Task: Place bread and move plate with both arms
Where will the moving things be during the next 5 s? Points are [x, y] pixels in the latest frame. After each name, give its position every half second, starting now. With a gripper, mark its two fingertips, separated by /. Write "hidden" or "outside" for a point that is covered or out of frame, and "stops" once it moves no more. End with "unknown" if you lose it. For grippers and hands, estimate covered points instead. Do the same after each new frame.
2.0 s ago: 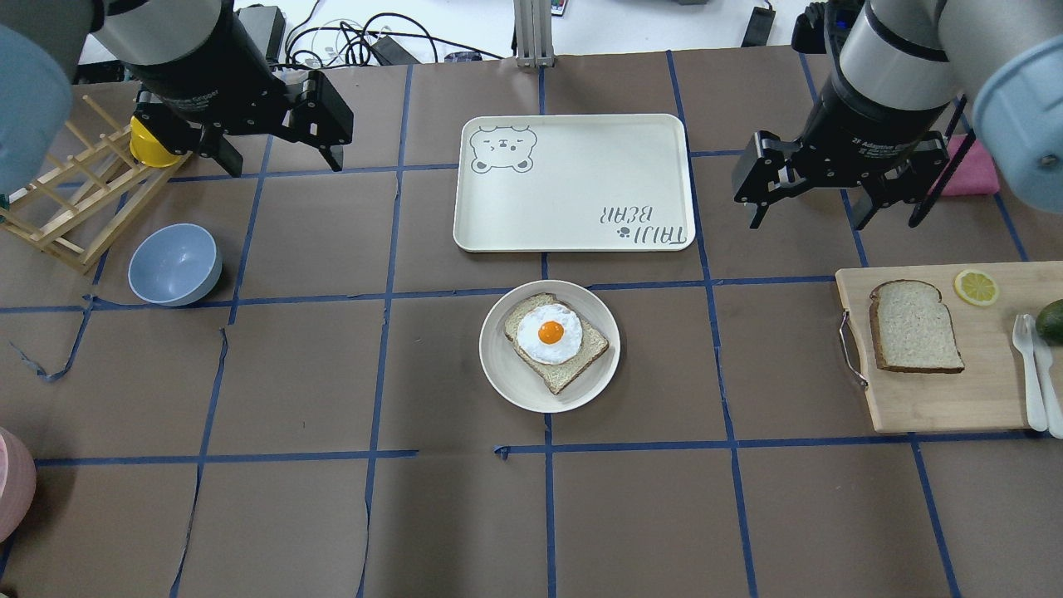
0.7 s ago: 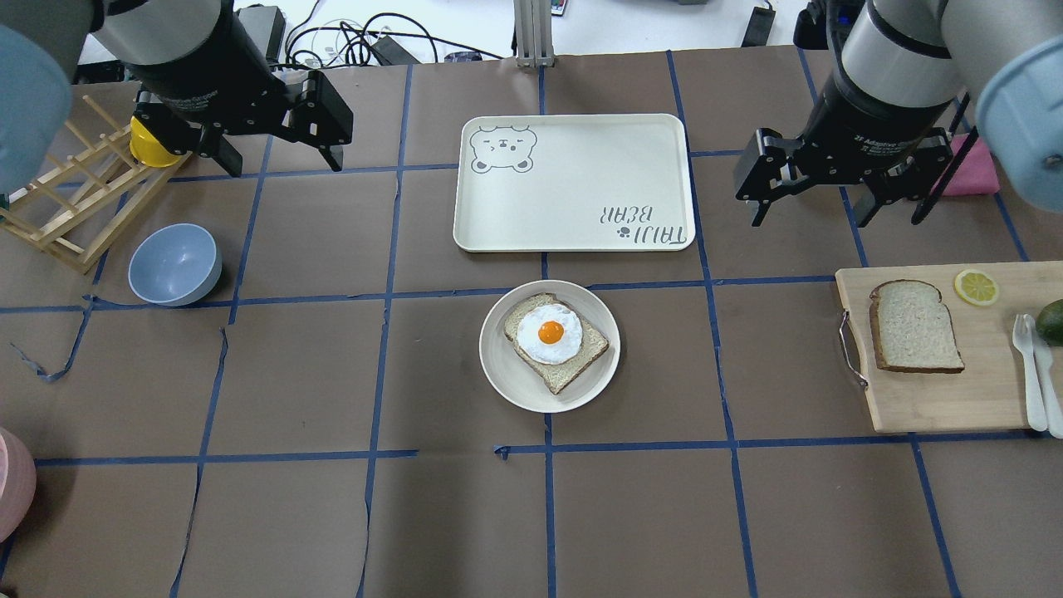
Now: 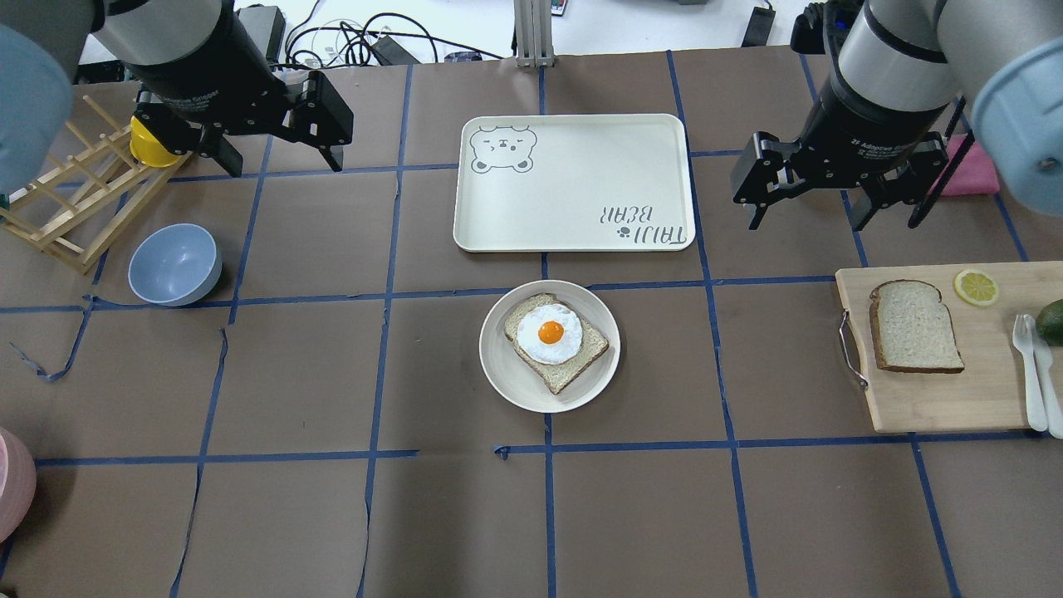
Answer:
robot's left gripper: [244, 169]/[336, 163] [244, 169]/[336, 164] [244, 169]/[336, 163] [244, 169]/[336, 163] [244, 170]/[336, 165] [242, 185]/[335, 179] [246, 197]/[338, 191] [277, 223]/[362, 214] [301, 260]/[381, 248] [320, 284]/[397, 270] [318, 262]/[396, 248]
robot's right gripper: [754, 222]/[848, 223] [753, 224]/[848, 226] [752, 225]/[846, 227] [744, 222]/[834, 224] [753, 234]/[835, 238] [793, 247]/[860, 256] [826, 265]/[880, 270] [853, 282]/[897, 285] [862, 294]/[905, 298] [865, 302]/[905, 306] [875, 310]/[885, 311]

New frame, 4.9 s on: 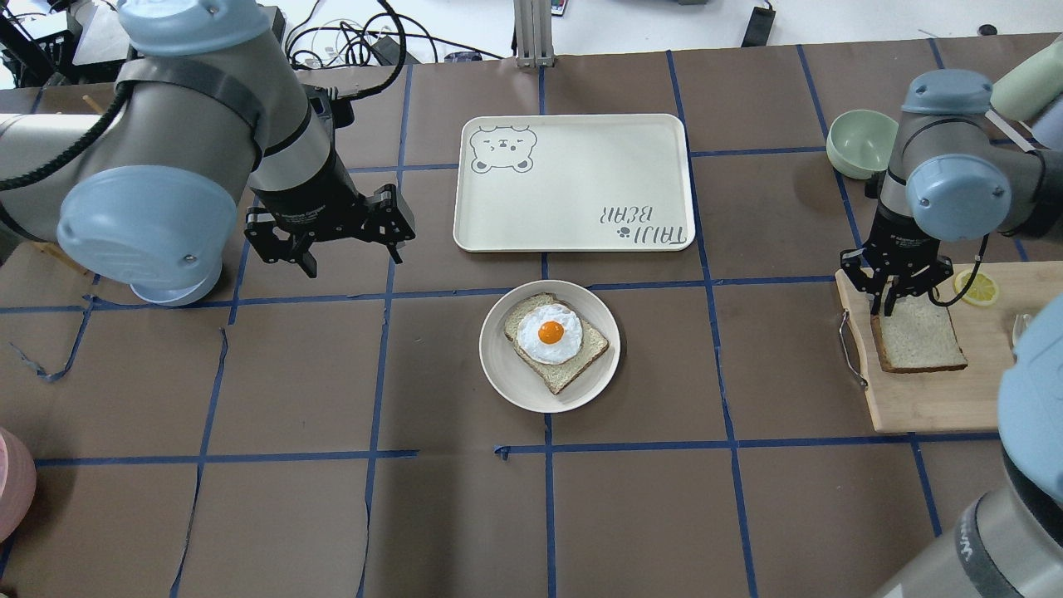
plain bread slice: [919, 327] [921, 326] [904, 316] [852, 288] [683, 303] [620, 317] [588, 329] [556, 342] [546, 346] stops
robot's left gripper: [319, 271]/[396, 257] [310, 218]/[393, 207] [294, 222]/[380, 212] [276, 233]/[364, 225] [274, 231]/[362, 222] [273, 231]/[362, 222] [272, 234]/[361, 226] [263, 246]/[351, 236] [277, 260]/[361, 251] [337, 305]/[409, 293] [407, 339]/[468, 323]
robot's right gripper: [872, 309]/[889, 311] [883, 306]/[887, 306] [885, 291]/[888, 291] [803, 256]/[805, 256] [655, 269]/[657, 269] [555, 298]/[557, 299] [538, 309]/[540, 310] [525, 302]/[542, 310] [515, 265]/[571, 285] [606, 199]/[678, 206] [687, 190]/[768, 185]

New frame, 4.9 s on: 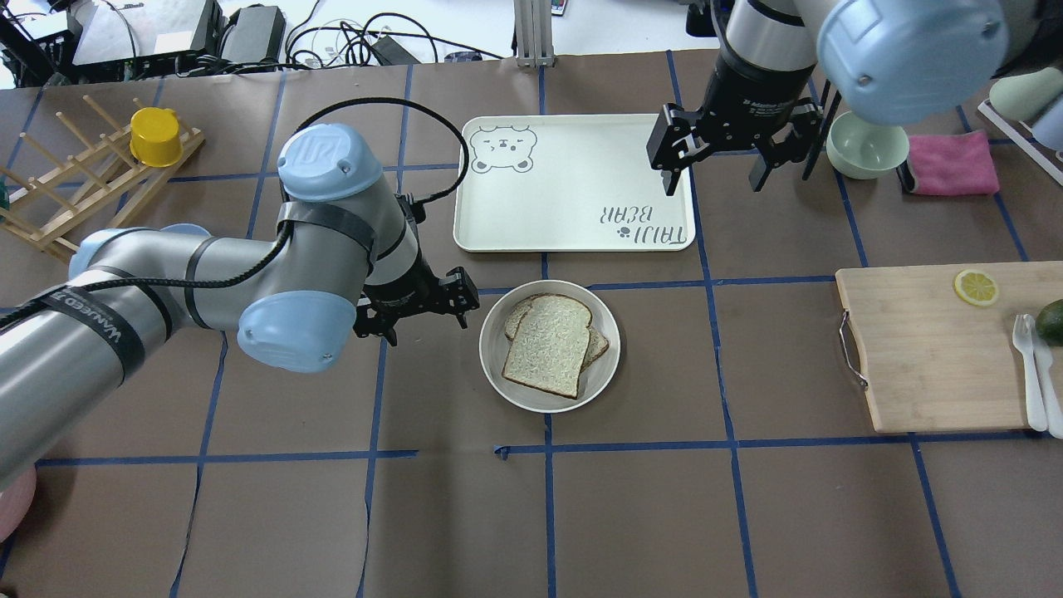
plain bread slice: [546, 346] [546, 346] [546, 345] [544, 321] [542, 297] [541, 243] [541, 181] [545, 173] [549, 178] stops
round white plate with egg toast: [550, 346] [550, 346] [550, 345] [546, 322] [542, 299] [539, 244] [540, 180] [545, 171] [548, 176] stops
robot's left gripper: [401, 339]/[464, 322] [430, 337]/[488, 323] [456, 346]/[494, 339] [478, 343]/[484, 342] [478, 307]/[481, 306] [469, 244]/[472, 242] [476, 187]/[479, 186] [486, 181]/[488, 180] [484, 188]/[495, 184] [452, 189]/[498, 173] [378, 198]/[448, 178]
robot's right gripper: [677, 190]/[757, 186] [714, 187]/[799, 176] [728, 184]/[816, 171] [737, 169]/[825, 157] [757, 161]/[846, 153] [762, 162]/[851, 154] stops

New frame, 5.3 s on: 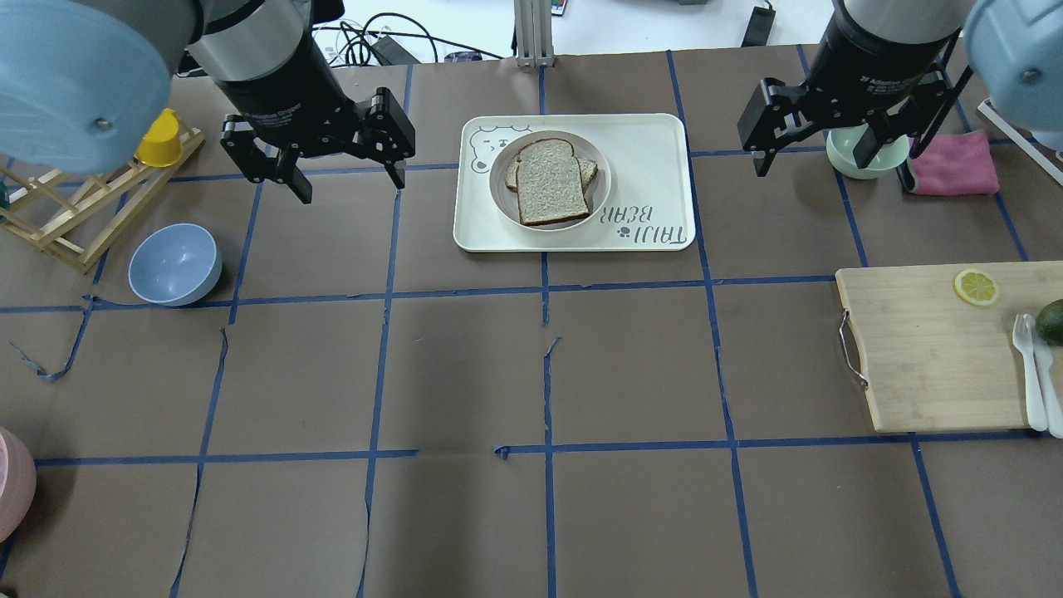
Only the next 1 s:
robot's left gripper: [315, 197]/[399, 182] [254, 174]/[345, 172] [239, 165]/[328, 161]
robot's right gripper: [762, 168]/[853, 162] [760, 182]/[853, 179] [760, 191]/[853, 188]

